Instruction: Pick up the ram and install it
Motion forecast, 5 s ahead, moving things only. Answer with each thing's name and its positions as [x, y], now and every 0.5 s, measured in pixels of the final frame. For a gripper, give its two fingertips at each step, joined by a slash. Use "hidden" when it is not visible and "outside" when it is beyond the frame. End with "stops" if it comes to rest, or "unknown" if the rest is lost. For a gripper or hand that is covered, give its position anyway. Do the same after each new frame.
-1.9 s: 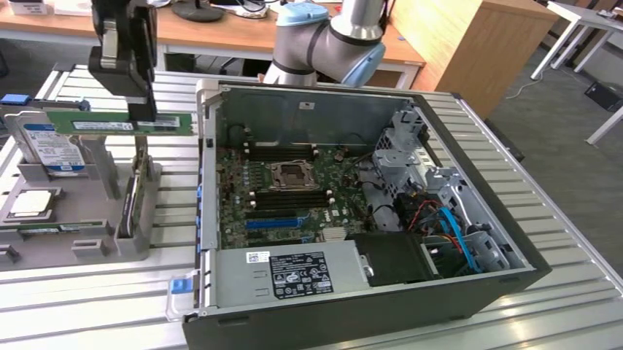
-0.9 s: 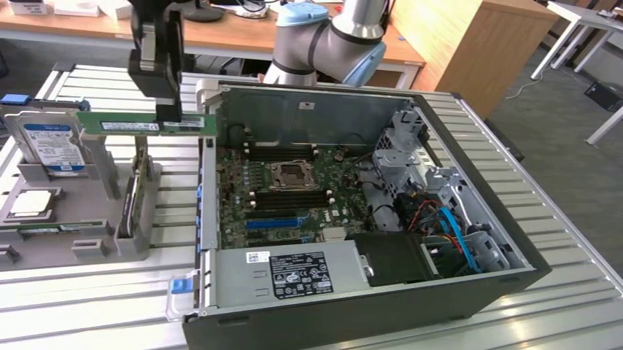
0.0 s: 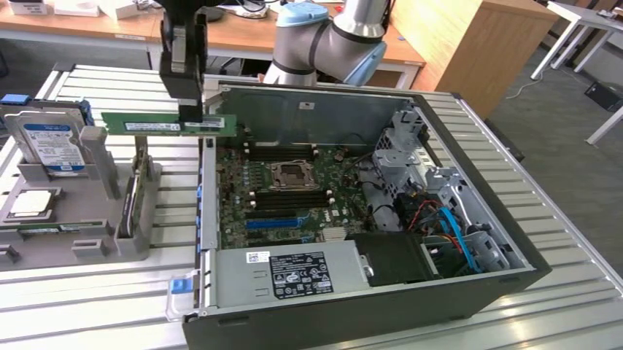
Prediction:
green RAM stick: [170, 124] [182, 124] [194, 124] [206, 125] [218, 125] [228, 125] [238, 125] [249, 126] [259, 126] [269, 126] [279, 126]
black two-finger gripper: [191, 122]/[192, 120] [203, 122]/[203, 120] [214, 122]/[215, 120] [226, 123]/[227, 120] [237, 123]/[238, 121] [248, 123]/[249, 121] [259, 123]/[259, 121] [269, 124]/[269, 121] [280, 124]/[280, 122] [291, 124]/[291, 122] [301, 124]/[300, 122]

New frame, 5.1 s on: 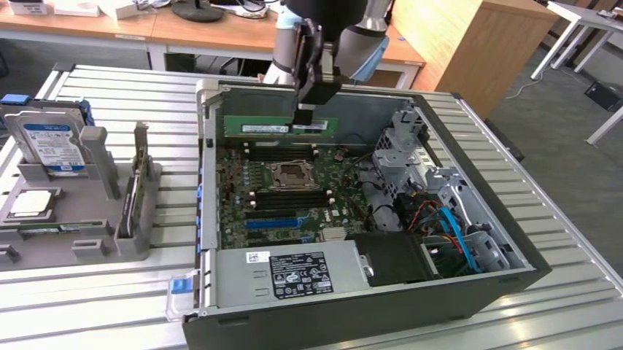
green RAM stick: [281, 126] [290, 127] [298, 127] [308, 127] [312, 127] [316, 127] [315, 125] [314, 121] [312, 116] [311, 111] [309, 107]
black two-finger gripper: [303, 124]/[302, 122] [312, 125]/[311, 122] [321, 125]/[320, 122] [330, 125]/[329, 122] [334, 125]/[333, 122] [338, 125]/[337, 122] [338, 123]/[337, 121] [336, 119]/[335, 116] [333, 114]/[332, 111] [332, 109]/[331, 107] [330, 105]/[329, 102]

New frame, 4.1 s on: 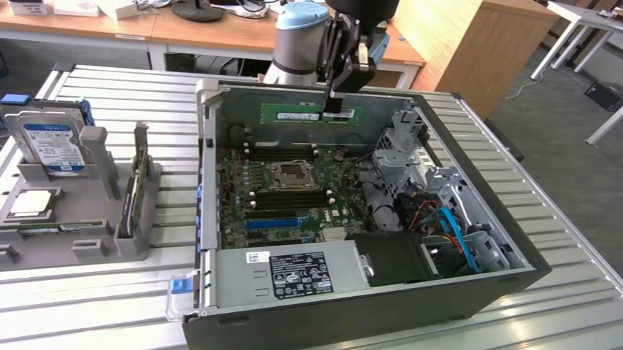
green RAM stick: [311, 115] [310, 111] [309, 106] [308, 102] [307, 98] [306, 101] [306, 104] [305, 106] [305, 109] [305, 111] [305, 114]
black two-finger gripper: [333, 113]/[332, 110] [331, 109]/[330, 106] [330, 105]/[329, 102] [328, 100]/[327, 97] [326, 96]/[325, 93] [326, 99]/[325, 96] [325, 102]/[324, 99] [325, 105]/[324, 102] [324, 107]/[323, 104] [324, 109]/[323, 106] [323, 112]/[322, 109]

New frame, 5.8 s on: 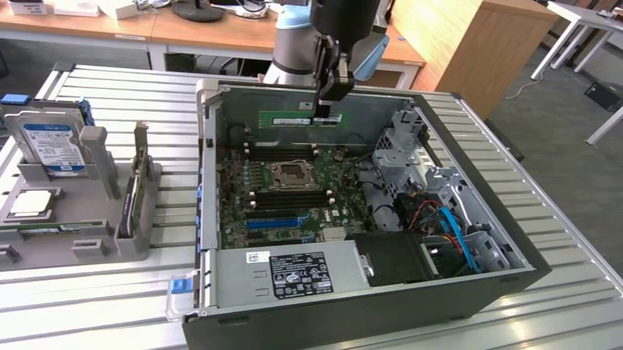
green RAM stick: [304, 120] [303, 122] [303, 125] [303, 127] [302, 130] [302, 130] [303, 130] [306, 131] [309, 131] stops
black two-finger gripper: [321, 118]/[320, 115] [321, 120]/[320, 118] [320, 123]/[319, 120] [319, 126]/[318, 123] [318, 128]/[318, 125] [319, 129]/[318, 126] [320, 129]/[319, 126] [323, 130]/[322, 127] [326, 130]/[325, 127] stops

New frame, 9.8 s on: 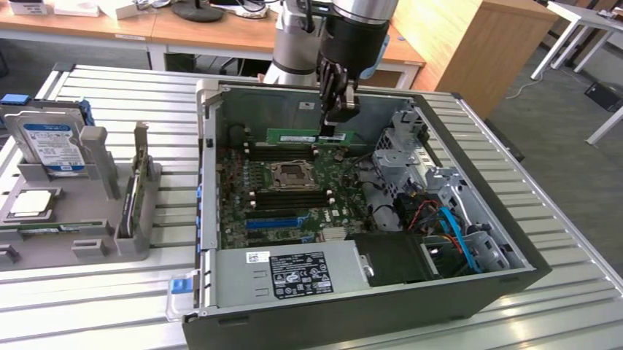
green RAM stick: [310, 137] [310, 139] [310, 139] [309, 139] [309, 140] [308, 142] [307, 146] [306, 149] [306, 152] stops
black two-finger gripper: [327, 136]/[326, 133] [326, 138]/[325, 135] [326, 138]/[325, 135] [326, 138]/[325, 135] [326, 139]/[325, 136] [325, 141]/[324, 139] [324, 145]/[323, 142] [323, 148]/[322, 145] [322, 151]/[321, 148] stops

